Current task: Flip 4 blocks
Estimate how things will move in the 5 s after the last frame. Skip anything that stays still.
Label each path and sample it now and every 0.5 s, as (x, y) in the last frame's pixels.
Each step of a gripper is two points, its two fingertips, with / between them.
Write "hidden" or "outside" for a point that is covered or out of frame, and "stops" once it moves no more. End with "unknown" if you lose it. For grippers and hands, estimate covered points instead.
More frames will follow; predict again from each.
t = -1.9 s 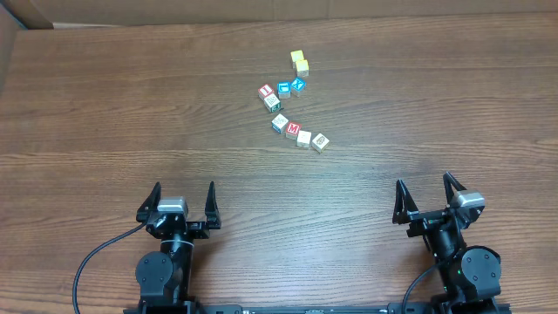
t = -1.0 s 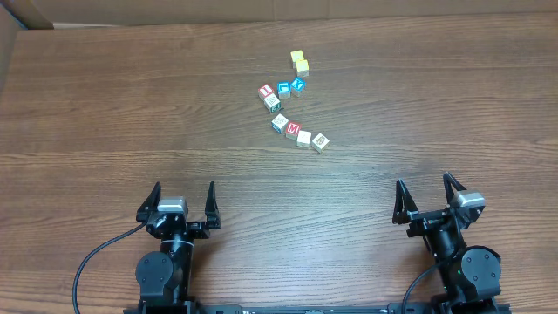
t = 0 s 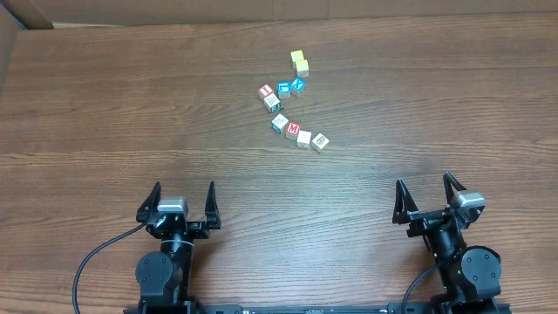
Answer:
robot's left gripper: (163, 184)/(209, 184) (163, 184)/(209, 184) (163, 184)/(209, 184) (163, 184)/(209, 184) (163, 184)/(209, 184) (164, 185)/(210, 185) (140, 168)/(194, 166) (191, 126)/(229, 123) (224, 144)/(226, 144) (209, 152)/(241, 143) (222, 144)/(223, 144)

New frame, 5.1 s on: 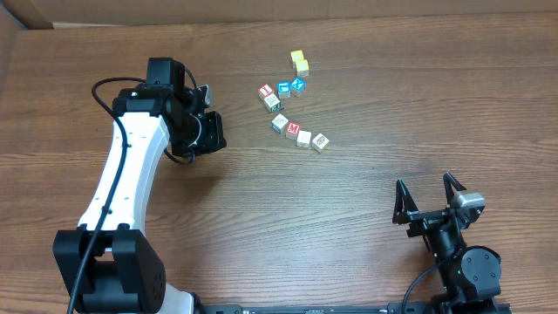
robot's left gripper: (222, 144)/(222, 144) (219, 144)/(221, 144) (219, 145)/(221, 144) (220, 144)/(220, 144) (219, 144)/(221, 144) (204, 148)/(236, 140) (205, 145)/(235, 138) (220, 139)/(220, 139) (219, 138)/(220, 137) (222, 133)/(246, 129) (238, 128)/(259, 126)
robot's right gripper: (400, 181)/(444, 175) (400, 181)/(444, 175) (400, 181)/(444, 175) (403, 178)/(448, 171) (397, 182)/(440, 173) (415, 162)/(463, 156) (366, 109)/(405, 110) (336, 101)/(348, 104) (311, 118)/(338, 124) (310, 121)/(339, 128) (313, 139)/(332, 144)

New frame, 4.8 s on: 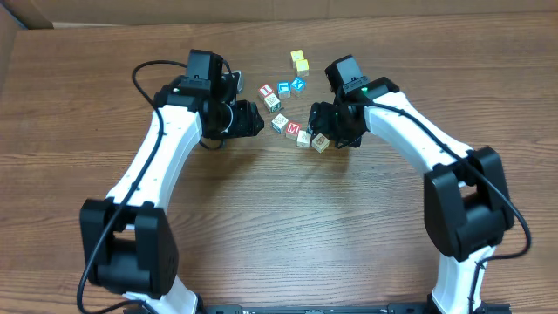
cream picture block: (321, 143) (320, 145) hidden hidden hidden hidden (313, 205) (313, 205) (313, 206) hidden hidden
robot's left gripper: (238, 126)/(260, 124) (236, 134)/(257, 131) (233, 137)/(254, 135) (231, 137)/(255, 135) (228, 142)/(256, 139) stops
robot's right gripper: (309, 131)/(337, 139) (310, 145)/(326, 148) (308, 147)/(329, 151) (318, 144)/(328, 147) (325, 147)/(334, 149) (305, 186)/(334, 188) (305, 189)/(337, 192) (299, 203)/(329, 198) (300, 207)/(322, 195) (307, 213)/(323, 201) (316, 198)/(328, 194)

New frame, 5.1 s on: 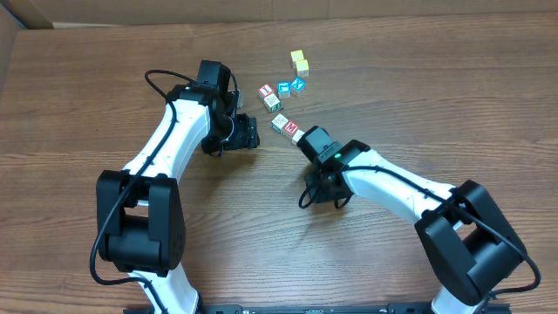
robot's left gripper: (227, 145)/(256, 142) (227, 145)/(256, 142) (227, 145)/(255, 142) (227, 145)/(256, 142) (227, 145)/(256, 142) (227, 145)/(256, 142) (227, 146)/(255, 143) (227, 146)/(255, 143) (223, 145)/(253, 141) (213, 146)/(252, 140) (210, 146)/(248, 139)
robot's right gripper: (318, 193)/(330, 191) (322, 190)/(334, 189) (318, 191)/(338, 189) (321, 188)/(332, 187) (315, 186)/(338, 184) (319, 185)/(333, 184) (320, 192)/(334, 191) (314, 195)/(339, 195) (293, 129)/(323, 129) (287, 135)/(314, 132) (297, 144)/(313, 142)

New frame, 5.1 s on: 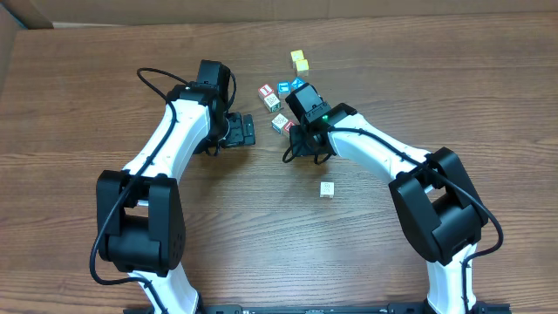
robot's left gripper: (210, 146)/(248, 140) (209, 146)/(248, 139) (209, 148)/(247, 141) (209, 147)/(247, 141) (209, 147)/(247, 141) (209, 148)/(247, 141) (209, 147)/(247, 141) (209, 148)/(247, 141) (220, 149)/(235, 146) (234, 184)/(234, 184) (263, 207)/(264, 207)
robot's right gripper: (300, 146)/(315, 144) (291, 138)/(316, 136) (309, 139)/(335, 138) (307, 128)/(337, 129) (300, 119)/(325, 119) (308, 124)/(320, 124) (307, 152)/(322, 152) (292, 193)/(305, 193) (283, 191)/(317, 191) (337, 166)/(372, 176) (350, 163)/(390, 175)

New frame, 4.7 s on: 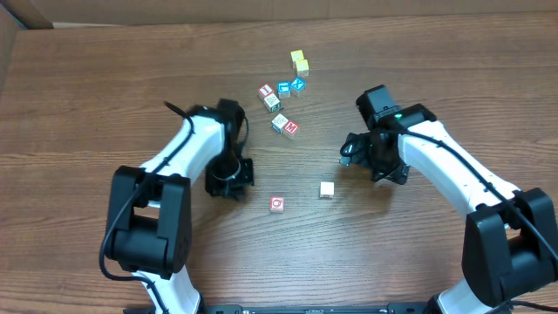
white block with red O face: (276, 205) (282, 203) (286, 202) (287, 203) (289, 203) hidden hidden hidden hidden hidden hidden
robot's left gripper: (243, 199)/(243, 199) (269, 209)/(269, 209) (279, 197)/(279, 197) (262, 203)/(262, 203) (240, 177)/(242, 176) (232, 174)/(238, 172) (230, 171)/(236, 169) stops
robot's right gripper: (348, 162)/(387, 175) (350, 163)/(390, 175) (353, 175)/(392, 187) (339, 180)/(369, 189) (275, 201)/(313, 203) (271, 192)/(300, 197) (270, 196)/(292, 202) (284, 194)/(306, 201) (275, 193)/(302, 201) (282, 200)/(300, 205) (290, 191)/(302, 192)

